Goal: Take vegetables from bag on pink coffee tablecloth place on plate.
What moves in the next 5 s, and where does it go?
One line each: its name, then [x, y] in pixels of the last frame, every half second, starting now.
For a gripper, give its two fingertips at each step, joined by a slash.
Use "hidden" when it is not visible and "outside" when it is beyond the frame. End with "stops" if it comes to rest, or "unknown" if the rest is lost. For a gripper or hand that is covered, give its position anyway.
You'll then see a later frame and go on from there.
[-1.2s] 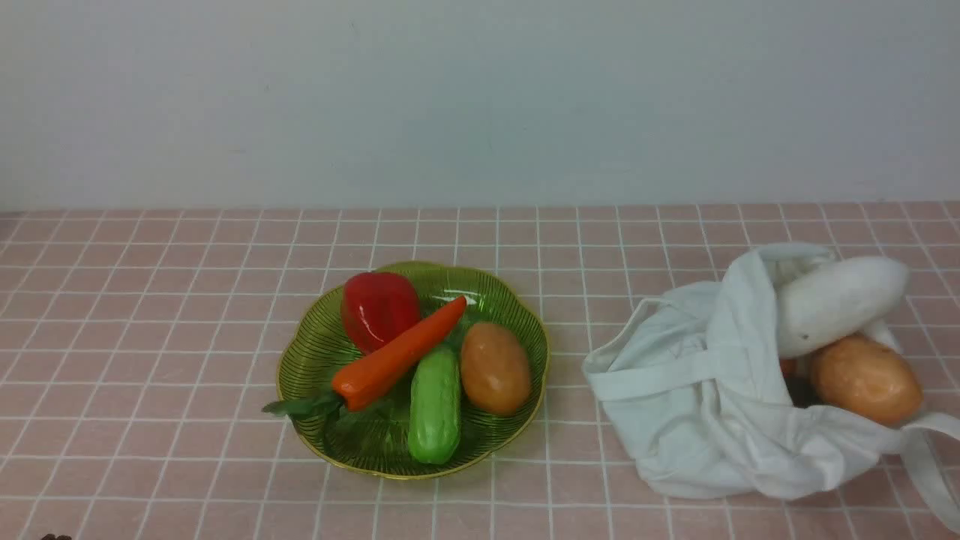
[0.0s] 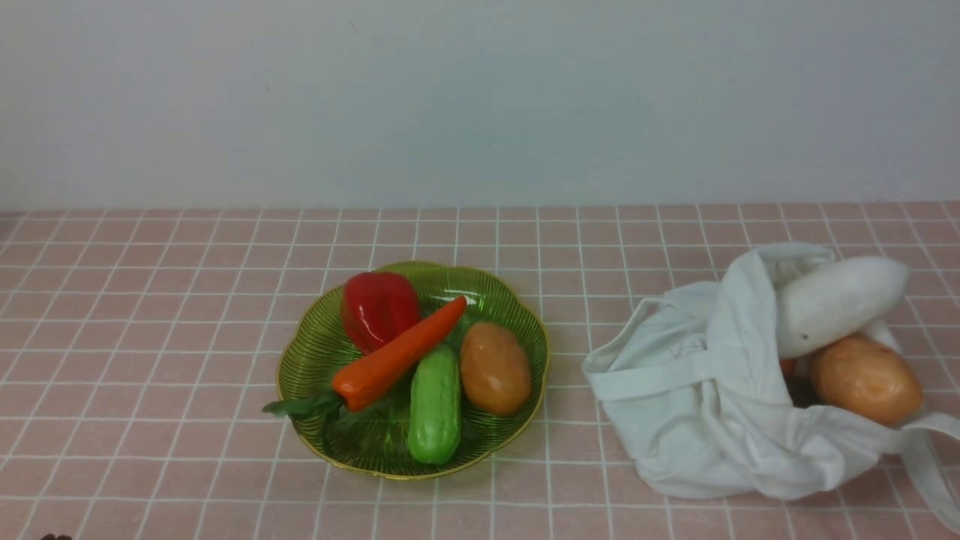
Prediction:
white radish with green leaves: [837, 306] [837, 306] [837, 306] [837, 306] [837, 306] [837, 298] [806, 286] [650, 311] [494, 336] [431, 348] [430, 351]
robot's right gripper: outside outside outside [923, 216]/[926, 217] [862, 244]/[943, 270] [845, 269]/[896, 290] [876, 204]/[932, 226] outside [454, 257]/[502, 254] [420, 290]/[470, 287] [425, 217]/[490, 205]

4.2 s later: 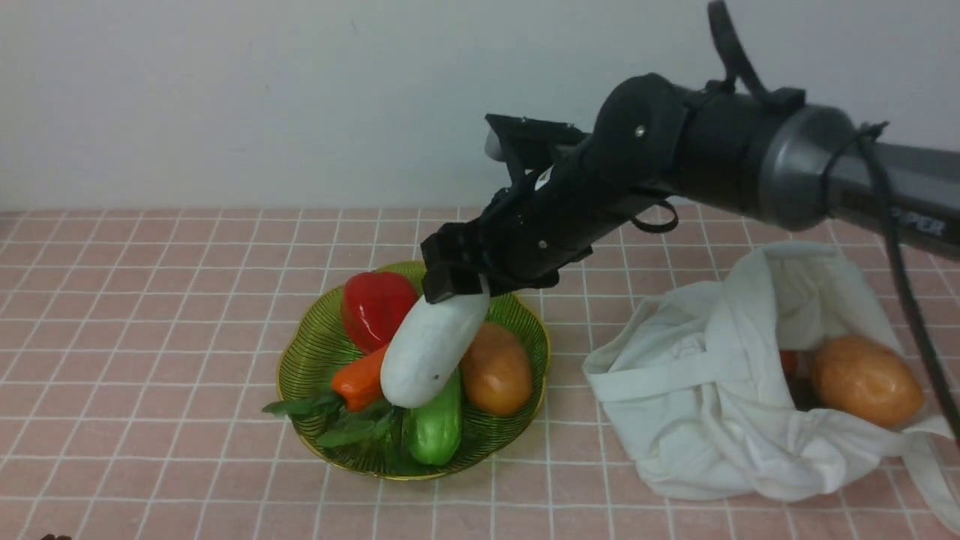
robot's right gripper: [434, 291]/[481, 287] [420, 291]/[482, 284] [480, 59]/[532, 49] outside outside outside outside outside outside stops

